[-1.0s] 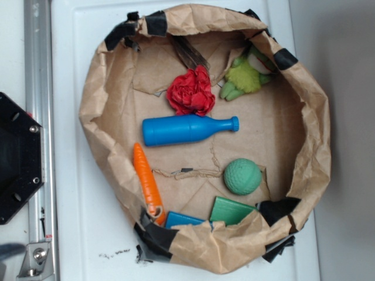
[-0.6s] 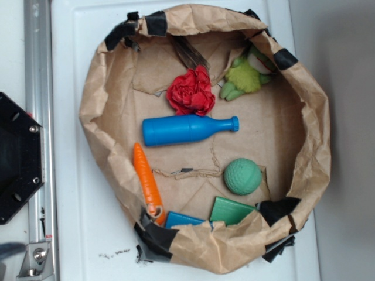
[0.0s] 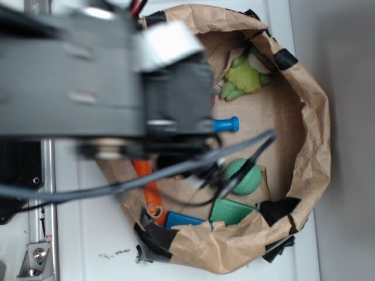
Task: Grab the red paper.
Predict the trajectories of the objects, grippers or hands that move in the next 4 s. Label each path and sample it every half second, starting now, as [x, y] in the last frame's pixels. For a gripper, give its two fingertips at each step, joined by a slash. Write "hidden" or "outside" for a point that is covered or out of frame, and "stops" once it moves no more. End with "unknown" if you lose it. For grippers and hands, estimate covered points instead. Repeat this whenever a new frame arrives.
crumpled red paper: [191, 92] hidden hidden hidden hidden [197, 96] [208, 98] hidden [227, 129]
blue plastic bottle: [185, 129] hidden hidden [185, 129] [185, 129] [170, 133] [175, 122] [178, 116] [178, 116]
black robot gripper: [159, 79]/[175, 139] [185, 77]/[203, 137] [193, 75]/[213, 131] [208, 69]/[231, 119] [199, 70]/[219, 116] [205, 70]/[223, 113] [217, 78]/[229, 112] [222, 83]/[232, 111] [241, 105]/[253, 142]

